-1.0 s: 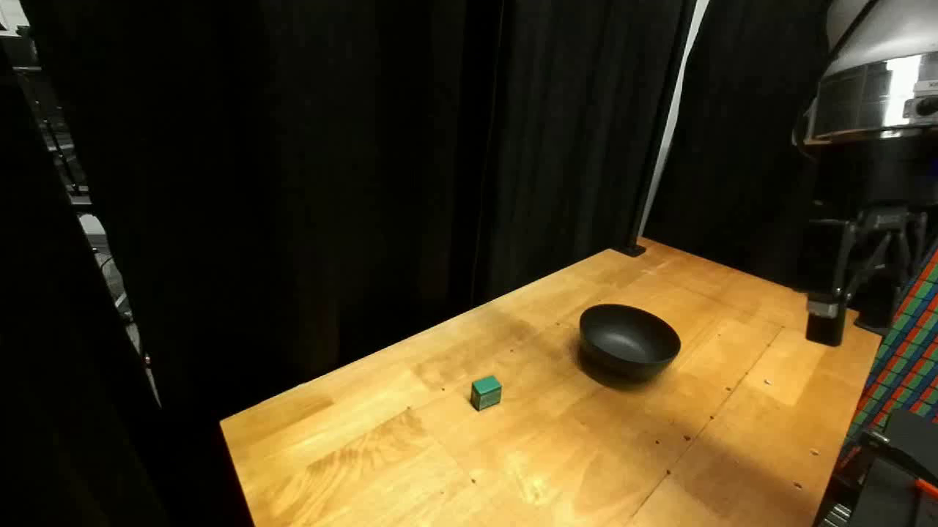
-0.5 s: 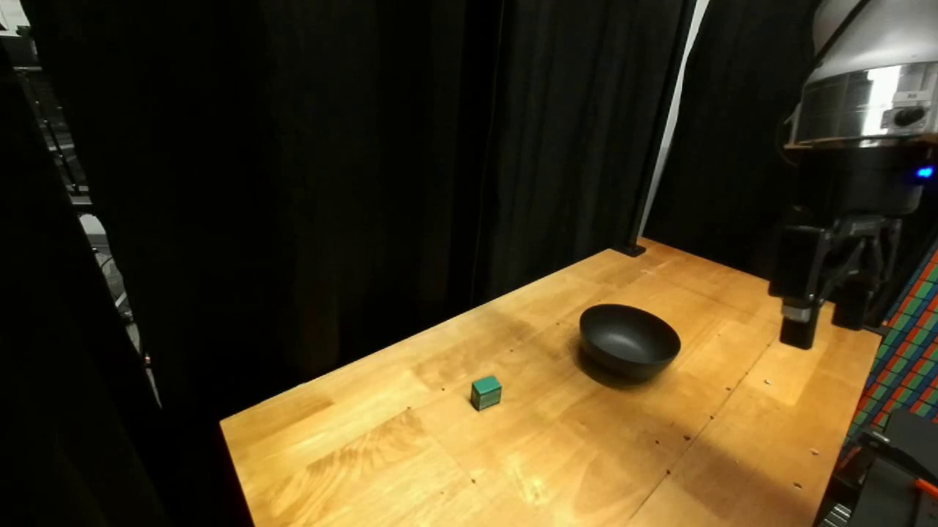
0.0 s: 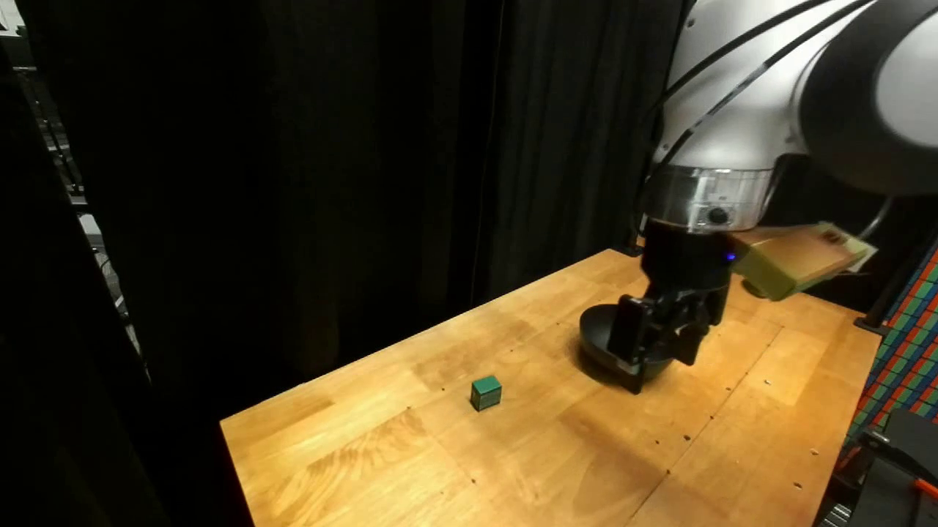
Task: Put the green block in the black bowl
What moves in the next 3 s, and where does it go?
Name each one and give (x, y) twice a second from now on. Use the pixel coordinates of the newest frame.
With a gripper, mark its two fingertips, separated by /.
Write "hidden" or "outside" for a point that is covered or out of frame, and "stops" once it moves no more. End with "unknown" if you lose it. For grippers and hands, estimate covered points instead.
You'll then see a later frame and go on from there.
green block: (485, 392) (485, 392) (485, 392) (487, 392) (493, 380) (547, 322) (618, 326)
gripper: (681, 360)/(632, 387) (576, 374)/(524, 398) (532, 388)/(482, 411) (510, 387)/(464, 408) (497, 384)/(473, 393) (551, 314)/(526, 322) (642, 281)/(603, 291)

